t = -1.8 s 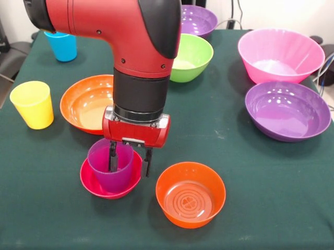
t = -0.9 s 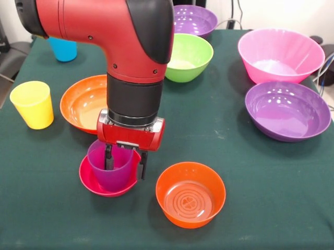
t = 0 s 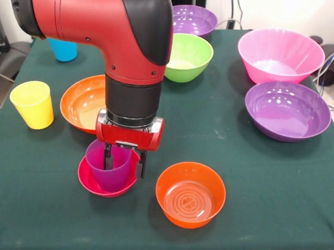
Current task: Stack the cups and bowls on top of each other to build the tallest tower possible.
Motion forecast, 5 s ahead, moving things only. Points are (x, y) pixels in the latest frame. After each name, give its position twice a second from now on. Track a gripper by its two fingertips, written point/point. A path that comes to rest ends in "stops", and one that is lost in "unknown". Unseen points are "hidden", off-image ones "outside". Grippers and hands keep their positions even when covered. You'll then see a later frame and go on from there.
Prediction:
robot gripper: (109, 170)/(140, 178) (116, 164)/(149, 169) (120, 150)/(153, 156) (114, 141)/(150, 147) (104, 134)/(143, 141) (99, 126)/(140, 134) (99, 117)/(141, 125) (101, 106)/(145, 114) (117, 107)/(158, 113) (124, 115)/(164, 121) (129, 121)/(169, 126)

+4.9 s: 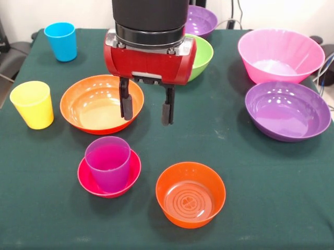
robot gripper: (127, 120)/(166, 125) (138, 128)/(177, 132) (162, 143)/(201, 147) (176, 159)/(216, 162) (175, 173)/(213, 177) (191, 186)/(229, 190) (202, 194)/(240, 198) (201, 199)/(239, 203) (193, 207)/(229, 210) (183, 209)/(218, 213) (183, 208)/(219, 213)

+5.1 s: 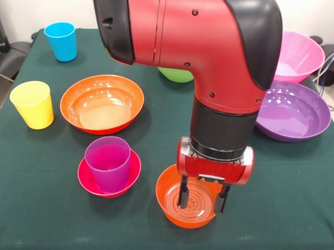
small translucent orange bowl: (190, 195) (190, 195) (190, 195) (190, 195) (188, 195) (185, 196) (183, 195) (187, 177) (192, 148) (185, 128) (170, 123)
robot gripper: (183, 208)/(219, 213) (198, 203)/(234, 209) (208, 201)/(243, 207) (207, 203)/(240, 210) (208, 206)/(228, 211) (209, 207)/(221, 209) (209, 205)/(221, 207) (213, 187)/(224, 190) (218, 162)/(230, 166) (214, 143)/(226, 147) (200, 138)/(214, 143)

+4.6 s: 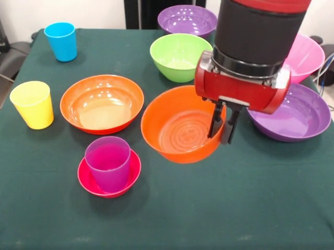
small translucent orange bowl: (184, 124) (166, 122) (141, 125) (119, 128) (113, 131) (99, 127) (82, 121) (81, 117) (90, 118) (96, 122) (95, 125)
robot gripper: (212, 139)/(225, 144) (197, 138)/(211, 143) (172, 140)/(187, 146) (151, 142)/(166, 148) (146, 143)/(161, 149) (132, 139)/(147, 145) (115, 133)/(129, 139) (113, 129)/(127, 135) (120, 129)/(133, 135) (125, 132)/(138, 138) (124, 135)/(137, 140)

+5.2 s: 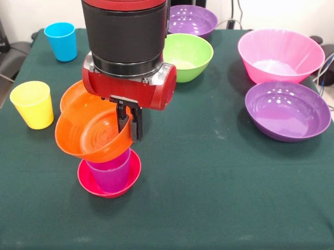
small translucent orange bowl: (94, 126) (93, 128) (95, 131) (91, 135) (82, 138) (77, 139) (77, 139) (76, 140) (73, 141) (75, 179) hidden
robot gripper: (123, 135)/(136, 141) (121, 137)/(134, 142) (124, 139)/(137, 145) (119, 143)/(132, 149) (111, 146)/(124, 152) (106, 146)/(120, 153) (106, 147)/(120, 153) (104, 148)/(117, 154) (102, 149)/(115, 155) (91, 149)/(126, 157) (89, 149)/(125, 158)

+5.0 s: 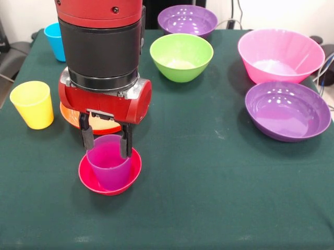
robot gripper: (89, 149)/(125, 158) (91, 149)/(127, 157) (98, 142)/(134, 151) (111, 130)/(147, 138) (132, 116)/(167, 122) (135, 104)/(169, 110) (135, 99)/(167, 105) (128, 102)/(159, 108) (118, 104)/(149, 110) (112, 110)/(141, 117) (110, 114)/(138, 121)

